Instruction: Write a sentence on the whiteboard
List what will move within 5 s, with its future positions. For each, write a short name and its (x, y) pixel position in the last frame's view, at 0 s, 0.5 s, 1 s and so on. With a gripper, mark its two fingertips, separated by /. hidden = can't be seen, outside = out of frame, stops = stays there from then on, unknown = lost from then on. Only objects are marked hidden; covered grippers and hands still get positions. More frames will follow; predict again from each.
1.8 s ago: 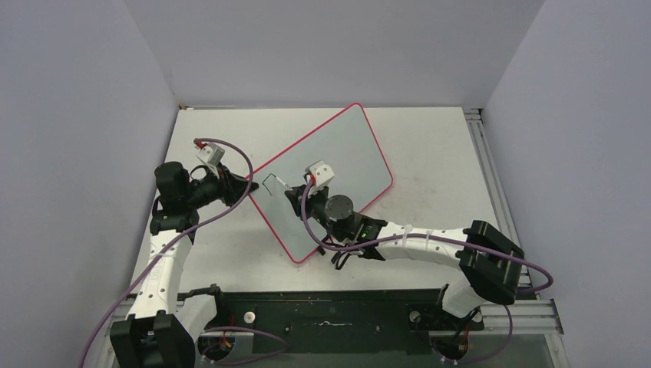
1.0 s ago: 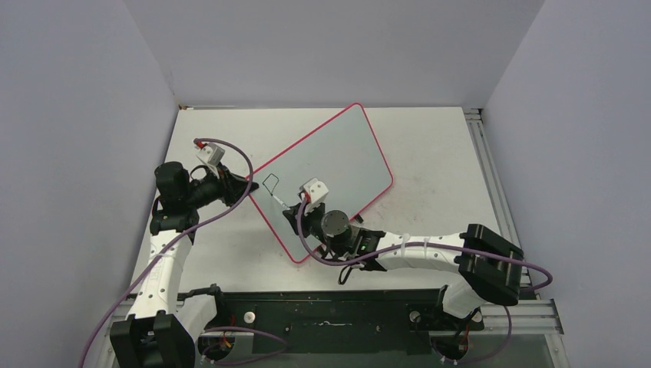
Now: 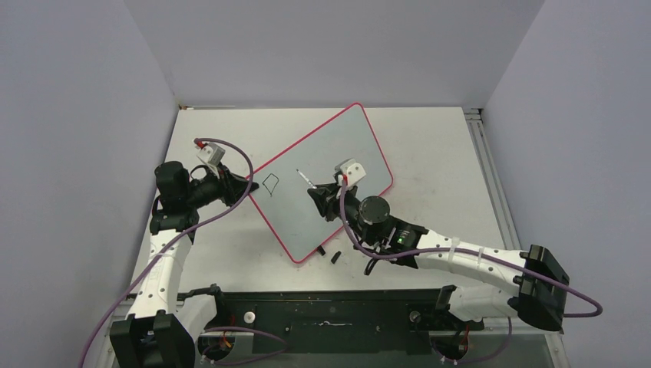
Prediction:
white marker pen: (315, 188) (307, 191) (301, 191) (298, 191) (297, 191) (298, 192) (300, 195) (302, 201) (300, 195) (300, 190) (301, 187)
robot's right gripper: (309, 189)/(314, 186) (301, 190)/(305, 187) (295, 192)/(299, 189) (292, 191)/(296, 188) (291, 193)/(295, 190) (294, 190)/(298, 187) (297, 197)/(301, 195) (299, 203)/(303, 200) (296, 196)/(301, 193) (297, 192)/(301, 189) (299, 189)/(303, 187)

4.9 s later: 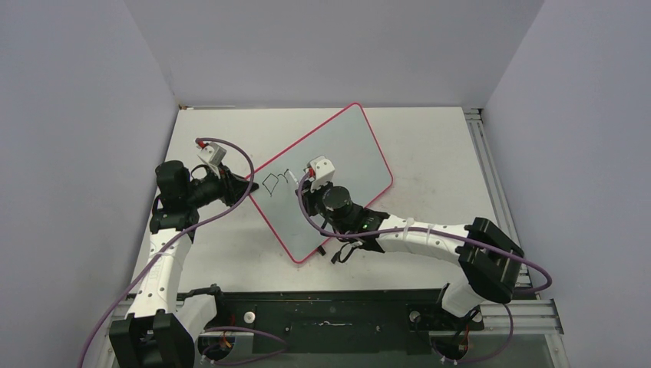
white marker pen: (300, 187) (306, 189) (304, 193) (304, 191) (304, 186) (303, 187) (302, 193) (305, 195) (308, 193) (311, 190) (315, 187)
robot's right gripper: (298, 189)/(302, 187) (302, 191)/(306, 189) (301, 197)/(305, 194) (302, 195)/(306, 193) (303, 189)/(307, 187) (300, 192)/(304, 189) (299, 198)/(303, 195) (303, 201)/(307, 199) (306, 198)/(311, 196) (308, 194)/(312, 192) (316, 190)/(320, 187)

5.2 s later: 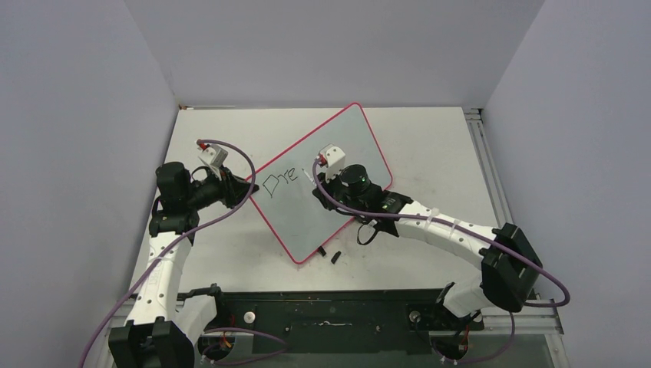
robot's right gripper: (315, 191)/(318, 188) (312, 187)/(316, 184) (311, 187)/(315, 184) (311, 194)/(314, 191) (316, 195)/(319, 192) (312, 188)/(316, 185) (312, 189)/(316, 186) (316, 193)/(320, 190) (319, 192)/(323, 189) (321, 188)/(325, 185) (329, 189)/(333, 186)

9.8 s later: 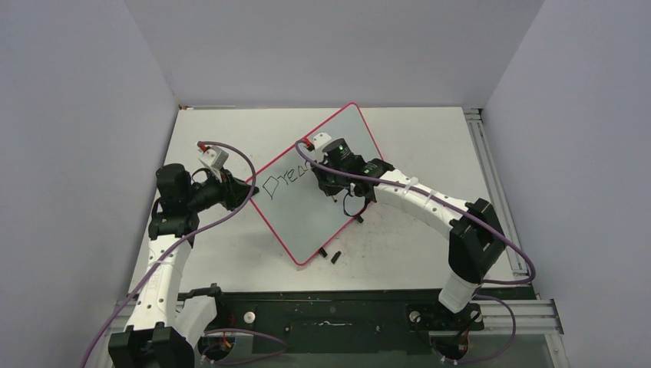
white marker pen: (317, 175) (316, 173) (318, 170) (321, 168) (323, 166) (325, 165) (325, 164) (324, 164) (324, 169) (325, 172) (327, 175)
robot's right gripper: (321, 186)/(325, 183) (320, 184)/(324, 181) (323, 180)/(327, 178) (327, 187)/(331, 184) (329, 184)/(333, 181) (331, 172)/(335, 169) (331, 174)/(334, 171) (330, 174)/(334, 171) (330, 181)/(333, 178) (333, 181)/(337, 178) (337, 187)/(340, 184)

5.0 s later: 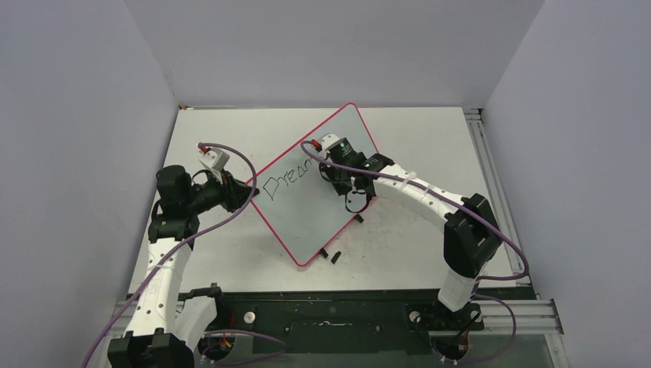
white marker pen: (328, 175) (328, 178) (342, 173) (350, 177) (354, 179) (354, 180) (356, 194) (351, 234) (344, 269) (346, 276) (347, 279)
robot's left gripper: (255, 187)/(257, 189) (256, 188)/(258, 190) (256, 191)/(259, 193) (256, 198)/(259, 200) (256, 204)/(263, 207) (249, 202)/(266, 211) (220, 188)/(249, 202) (264, 186)/(282, 214) (321, 234)/(322, 270) (335, 256)/(331, 281) (339, 272)/(338, 275)
robot's right gripper: (337, 187)/(340, 185) (335, 191)/(338, 188) (344, 178)/(349, 175) (352, 181)/(357, 178) (355, 180)/(359, 177) (355, 180)/(360, 177) (353, 190)/(357, 188) (345, 240)/(348, 237) (342, 277)/(344, 275) (342, 285)/(344, 283) (345, 289)/(347, 287)

